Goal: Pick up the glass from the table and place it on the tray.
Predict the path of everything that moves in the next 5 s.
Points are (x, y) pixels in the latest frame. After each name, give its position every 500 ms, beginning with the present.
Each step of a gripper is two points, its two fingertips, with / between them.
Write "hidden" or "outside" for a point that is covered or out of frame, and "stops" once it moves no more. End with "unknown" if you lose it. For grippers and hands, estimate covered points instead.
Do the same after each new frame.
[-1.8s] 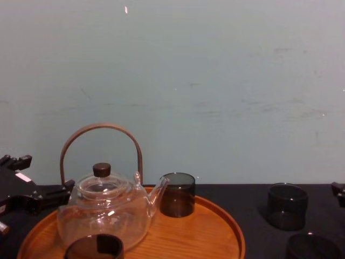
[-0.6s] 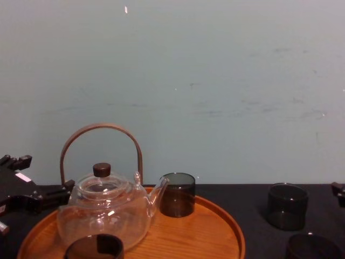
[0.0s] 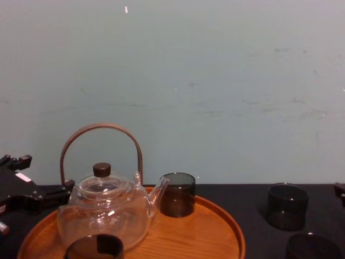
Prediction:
smoky glass cup: (313, 258) (313, 258) (313, 258) (313, 258) (313, 258) (311, 258) (310, 257) (306, 255) (305, 254) (299, 244) (263, 205)
right gripper: (336, 188)/(344, 167) outside outside outside outside outside (291, 258)/(331, 244) (278, 258)/(314, 235) (278, 258)/(314, 235) (273, 249)/(308, 224) (238, 206)/(272, 180)

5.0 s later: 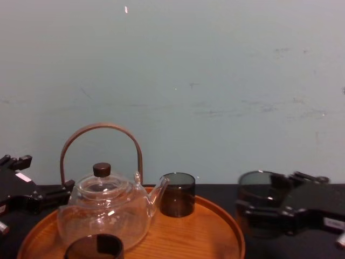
smoky glass cup: (263, 205) (212, 205) (187, 219) (169, 237) (167, 245) (165, 249) (165, 252) stops
right gripper: (238, 206)/(272, 180) (187, 209)/(222, 179) (161, 226)/(197, 194) (142, 247)/(178, 213) (140, 256)/(177, 222) (138, 258)/(175, 227) (137, 258)/(175, 227) (141, 258)/(179, 232) (150, 258)/(188, 242) (162, 258)/(201, 250) (199, 258)/(237, 251)

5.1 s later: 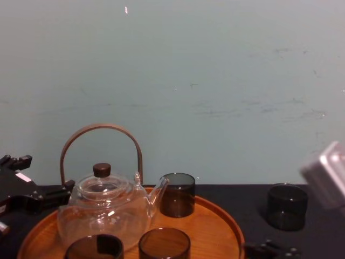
right gripper: (208, 258)/(245, 250) (259, 258)/(298, 241) (300, 241)/(336, 216) (306, 215)/(343, 195) (299, 209)/(334, 192) (288, 207)/(322, 190) (281, 204)/(315, 186) (274, 201)/(308, 185) (268, 200)/(301, 185) stops

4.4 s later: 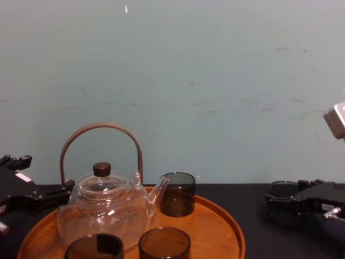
smoky glass cup: (287, 204) (287, 204) (287, 204) (286, 204) (281, 200) (277, 196) (273, 192) (271, 188) (268, 183) (264, 179) (257, 179)
right gripper: (267, 200)/(300, 185) (267, 200)/(299, 185) (268, 200)/(299, 185) (267, 199)/(298, 185) (262, 195)/(292, 180) (257, 191)/(287, 175) (252, 187)/(284, 169) (249, 184)/(281, 164) (247, 179)/(278, 158) (243, 176)/(274, 154) (235, 175)/(266, 153)

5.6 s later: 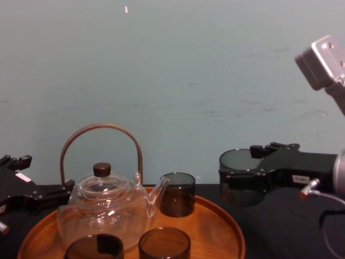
smoky glass cup: (243, 178) (224, 183) (214, 189) (210, 204) (208, 207) (206, 211) (207, 215) (205, 220) stops
right gripper: (220, 174)/(252, 152) (202, 181)/(233, 157) (190, 189)/(223, 163) (187, 203)/(218, 179) (185, 206)/(216, 182) (183, 210)/(214, 184) (182, 212)/(213, 186) (181, 212)/(213, 186) (188, 217)/(220, 190) (211, 220)/(242, 193) (241, 218)/(273, 192)

